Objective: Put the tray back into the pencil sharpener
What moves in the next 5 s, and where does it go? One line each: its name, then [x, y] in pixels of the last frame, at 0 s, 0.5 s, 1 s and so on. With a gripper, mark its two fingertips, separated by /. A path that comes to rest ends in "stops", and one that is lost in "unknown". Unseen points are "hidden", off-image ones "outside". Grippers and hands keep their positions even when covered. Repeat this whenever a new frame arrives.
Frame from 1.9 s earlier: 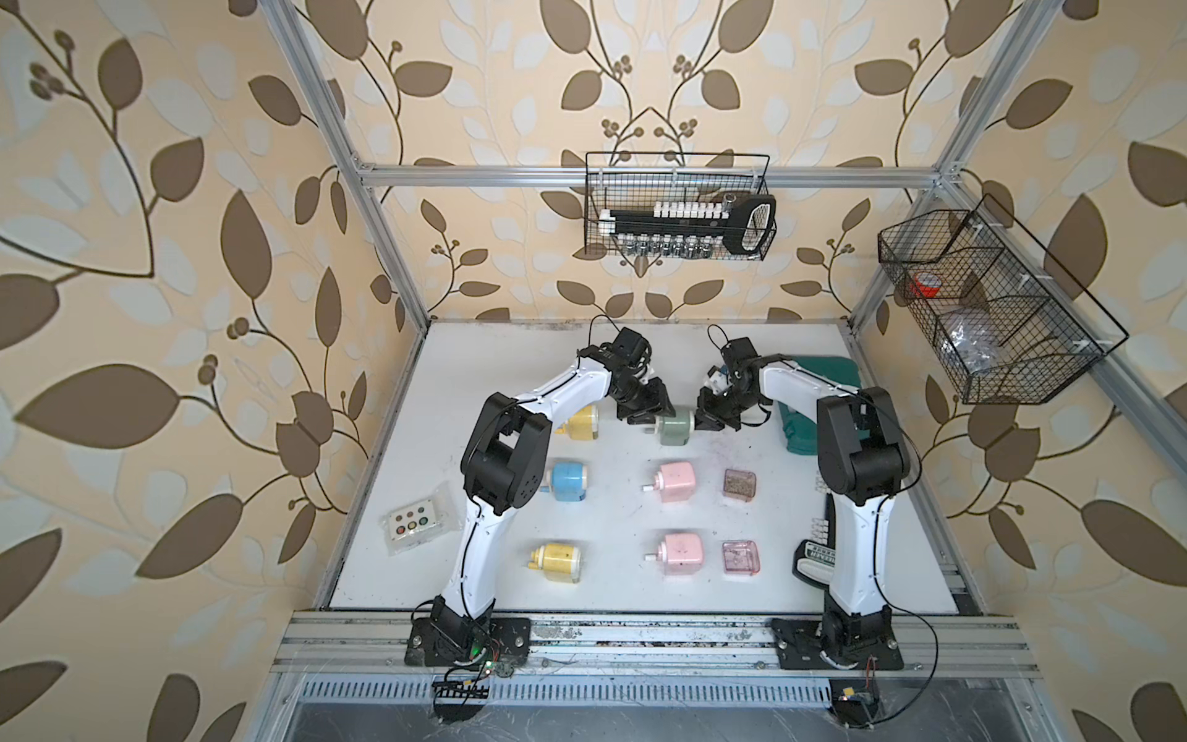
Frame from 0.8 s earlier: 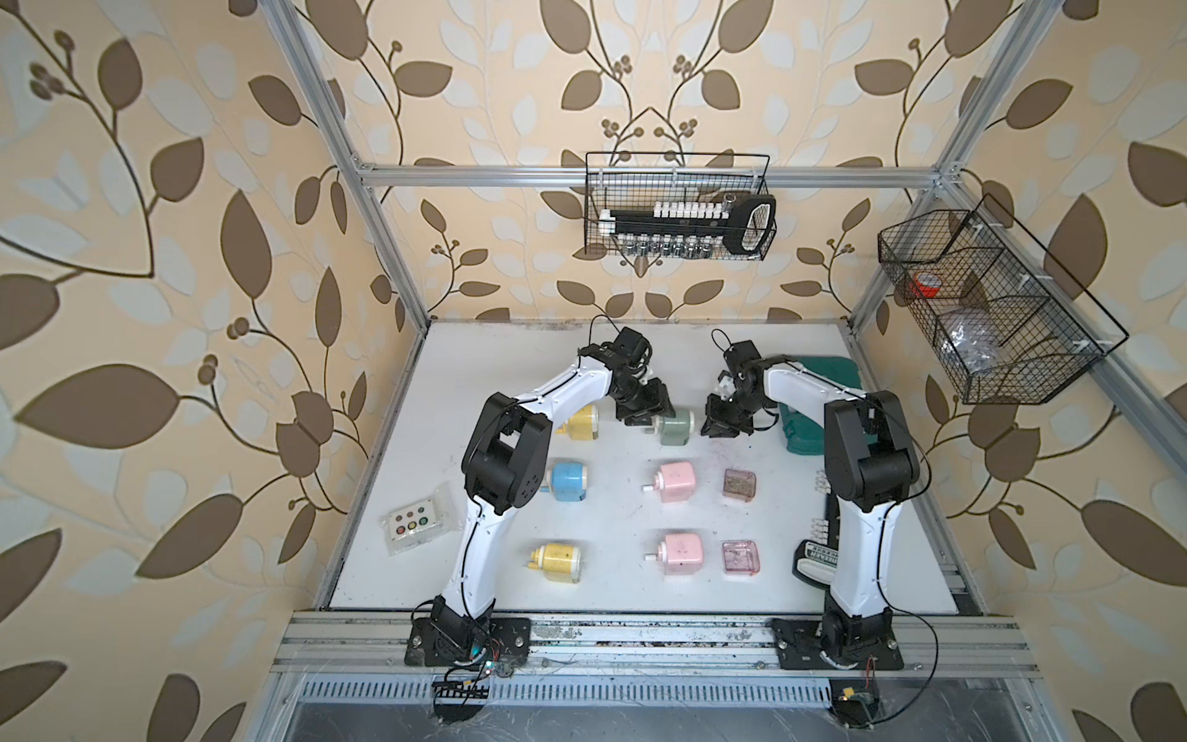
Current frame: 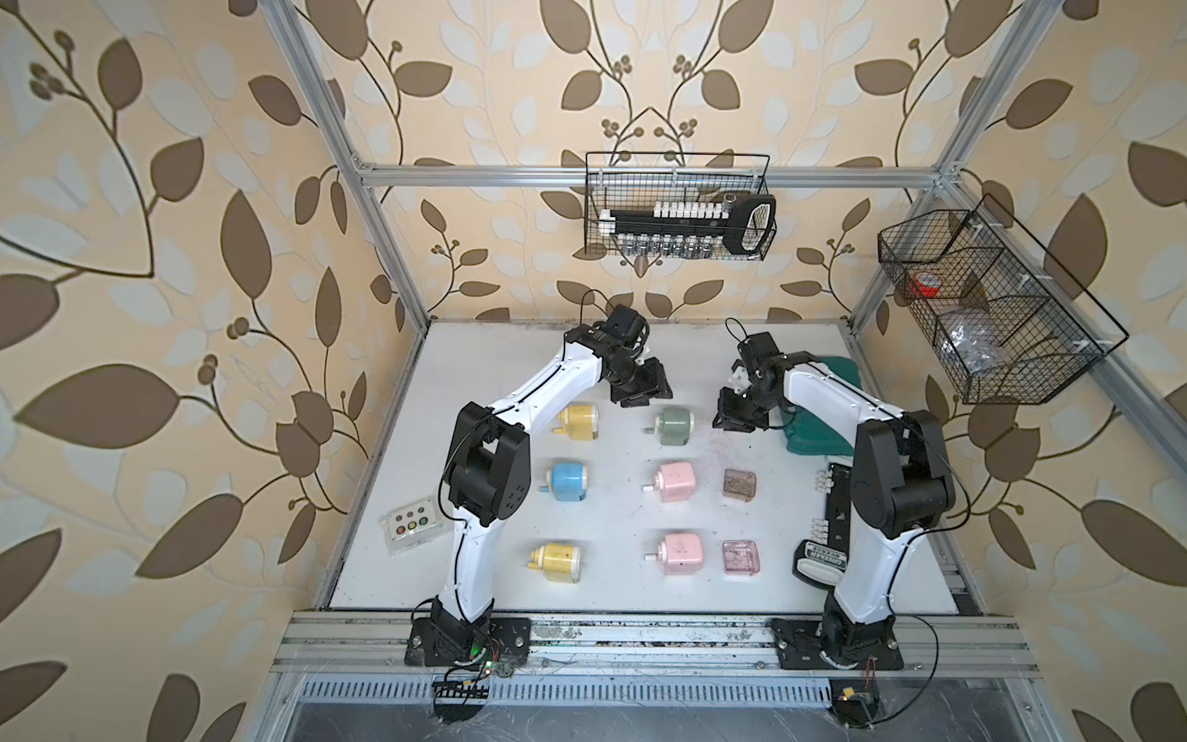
translucent pink tray: [738, 484] [738, 484] [738, 484] [738, 484] [739, 484] [737, 482] [730, 478] [724, 476] [719, 478] stops
robot's left gripper: [651, 402]/[672, 395] [638, 437]/[661, 433] [623, 480]/[647, 472] [630, 475]/[652, 465] [632, 477]/[653, 468] [636, 477]/[657, 468] [638, 496]/[661, 482] [647, 487]/[669, 472] [654, 482]/[675, 468] stops
robot's right gripper: [715, 425]/[723, 428] [740, 440]/[749, 442] [754, 466]/[764, 468] [752, 479]/[762, 481] [749, 490]/[756, 491] [757, 483]/[757, 483] [756, 479]/[756, 479] [740, 480]/[740, 480] [737, 482]/[737, 482] stops

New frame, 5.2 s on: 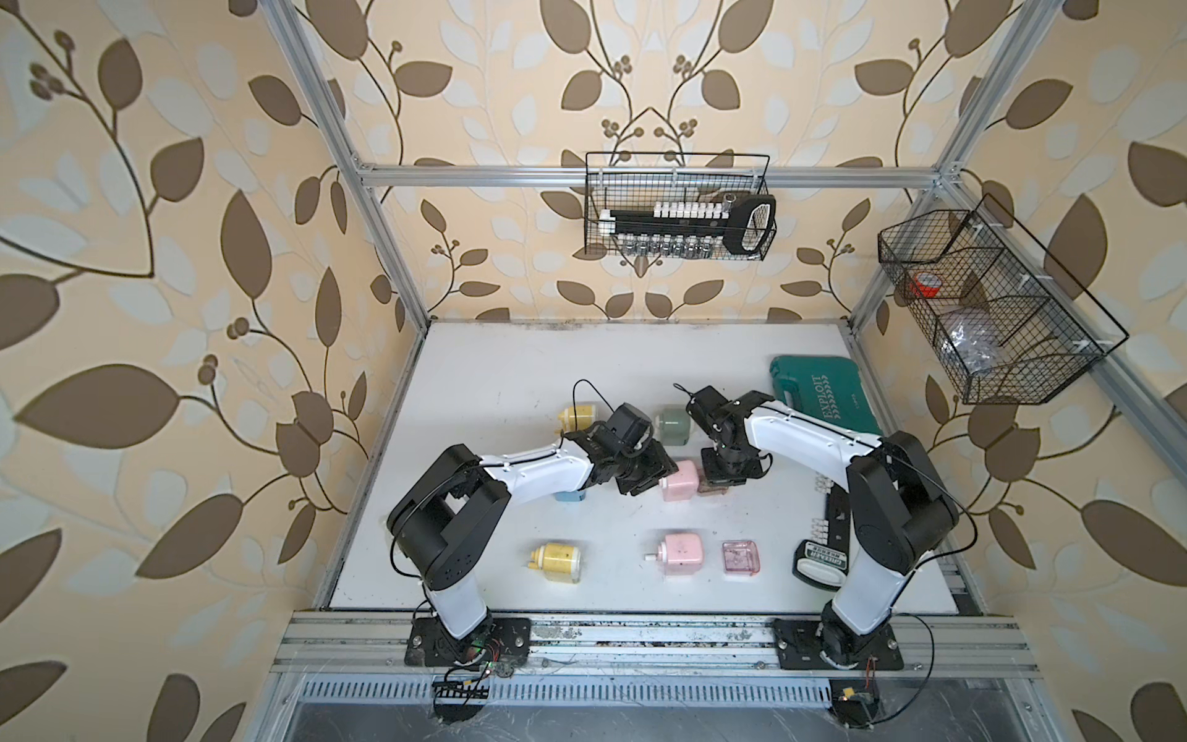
robot's right gripper: [727, 483]/[727, 483] [724, 483]/[724, 483] [720, 484]/[720, 484] [715, 482]/[715, 482] [714, 485]/[714, 485] [707, 488]/[707, 488] [705, 489]/[705, 489] [700, 488]/[700, 488] [702, 485]/[707, 485] [716, 469]/[720, 470] [718, 473]/[718, 473]

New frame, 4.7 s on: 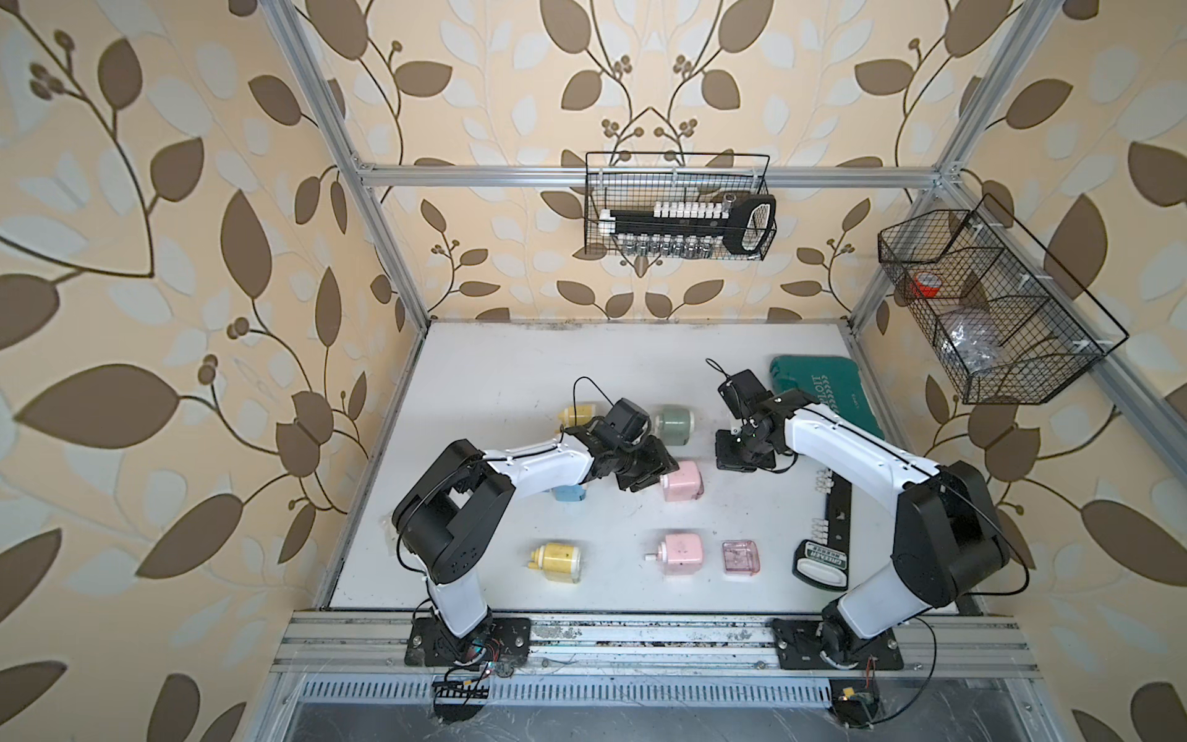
robot's left gripper: [659, 479]/[677, 468] [659, 479]/[678, 468] [661, 479]/[679, 468] [660, 479]/[680, 467] [654, 479]/[677, 467] [625, 469]/[650, 459] [584, 487]/[607, 478] [597, 518]/[622, 512] [621, 538]/[649, 533] [640, 548]/[671, 540] [646, 549]/[676, 538]
robot's right gripper: [727, 466]/[727, 466] [712, 477]/[712, 477] [700, 483]/[700, 483] [700, 480]/[700, 480] [712, 478]/[713, 478] [739, 466]/[742, 467] [764, 478]/[769, 479] [777, 498]/[788, 500] [774, 504]/[786, 506] [762, 507]/[775, 509] [755, 506]/[768, 508]

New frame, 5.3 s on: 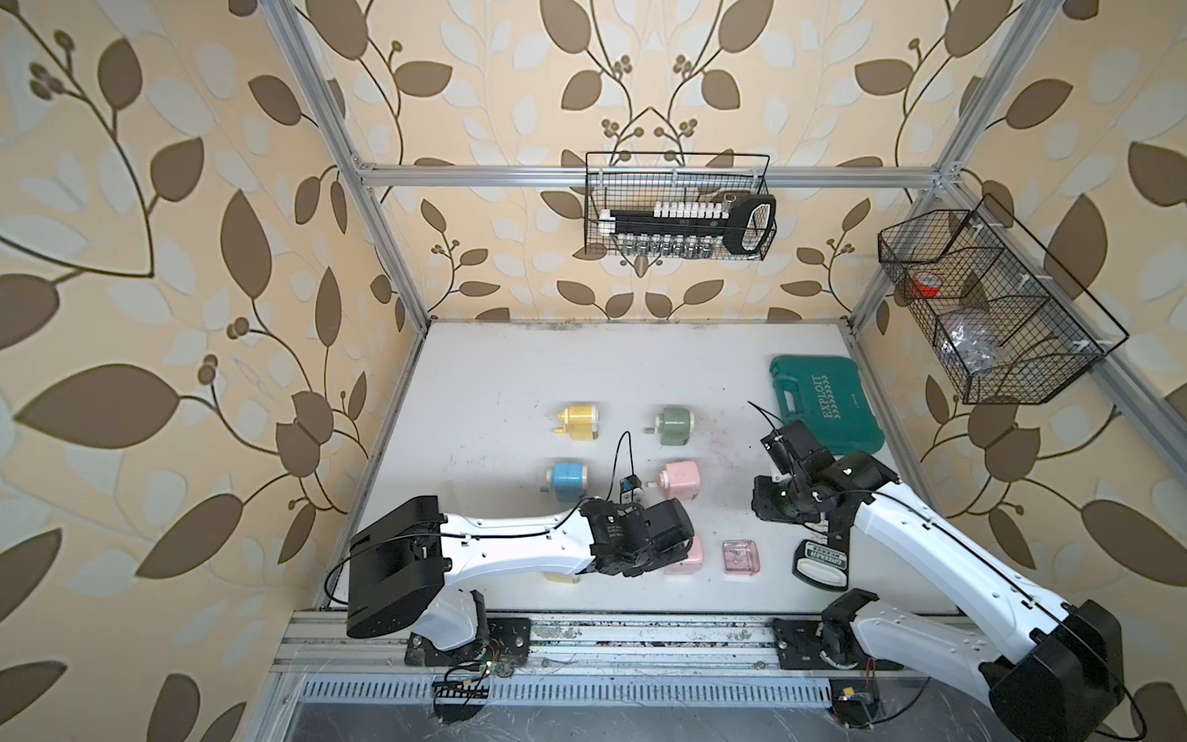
translucent pink tray: [740, 556] [740, 556] [740, 556] [740, 556] [740, 556] [739, 556] [729, 551] [723, 551] [716, 551] stops
robot's right gripper: [754, 507]/[767, 508] [752, 513]/[765, 514] [754, 533]/[768, 535] [752, 548]/[767, 549] [750, 556]/[762, 557] [755, 560]/[755, 560] [744, 552]/[744, 552] [738, 555]/[739, 555] [729, 555]/[730, 555] stops

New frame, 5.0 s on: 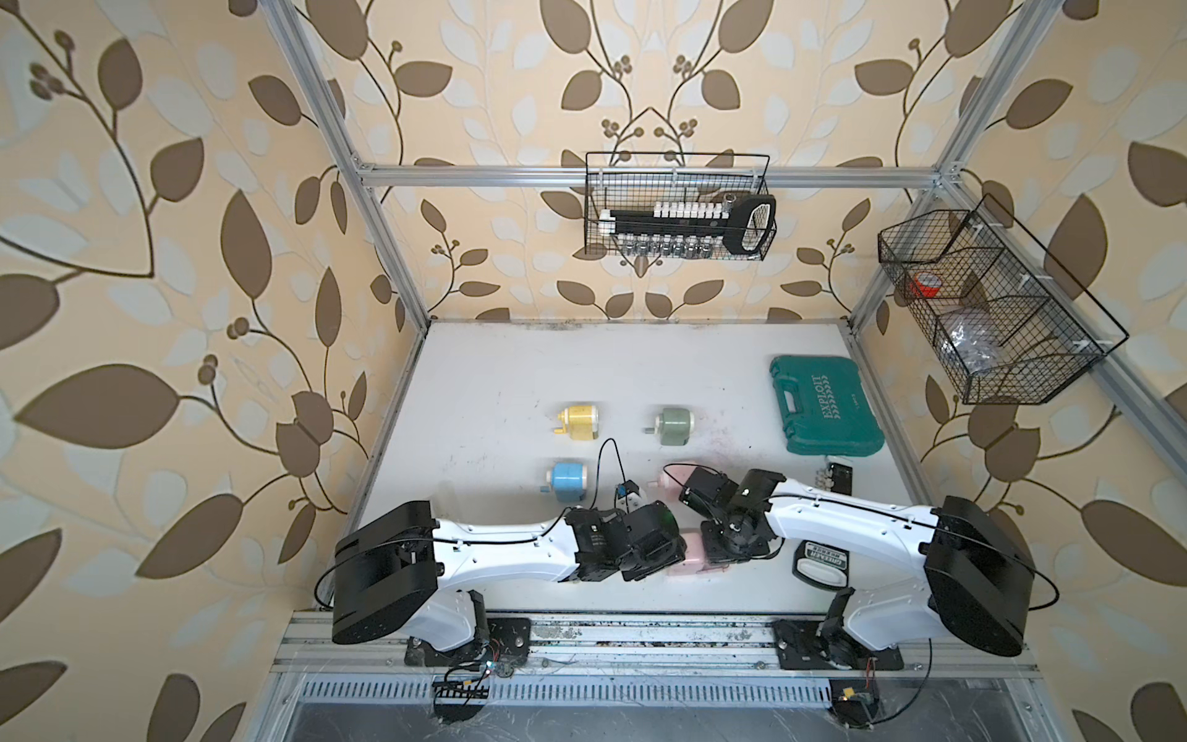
robot's left gripper: [659, 556]/[683, 545] [659, 556]/[683, 545] [660, 556]/[683, 545] [661, 556]/[684, 546] [662, 556]/[684, 546] [662, 556]/[684, 546] [663, 556]/[685, 546] [663, 556]/[686, 546] [647, 557]/[683, 544] [604, 478]/[641, 467] [489, 421]/[535, 406]
robot's right gripper: [725, 555]/[725, 555] [717, 557]/[717, 557] [711, 554]/[711, 554] [708, 554]/[708, 554] [724, 537]/[725, 537] [727, 550]/[727, 550] [711, 553]/[711, 553] [707, 564]/[708, 564] [730, 539]/[730, 539] [751, 476]/[765, 476] [801, 425]/[843, 431]

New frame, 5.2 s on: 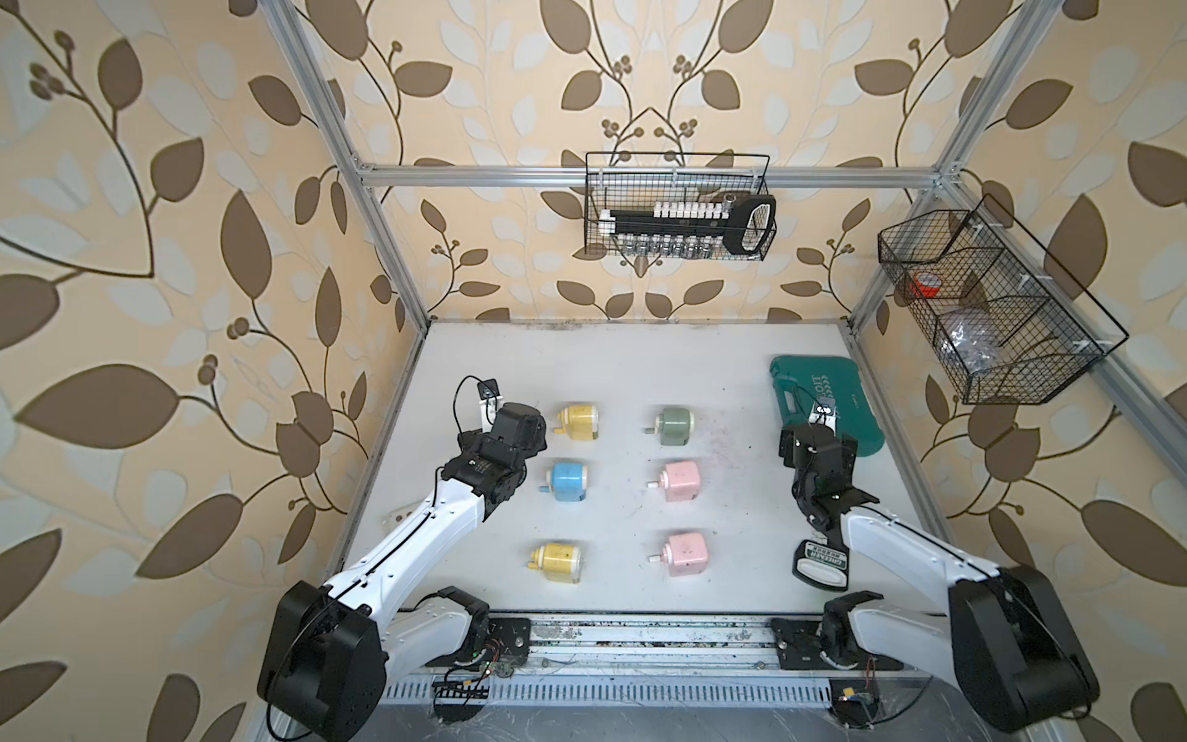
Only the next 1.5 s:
robot's left gripper: [477, 434]/[525, 421] [455, 452]/[501, 440] [467, 444]/[510, 436] [470, 442]/[513, 435]
robot's right gripper: [797, 427]/[840, 434] [784, 419]/[824, 425] [774, 423]/[820, 426] [774, 423]/[819, 427]

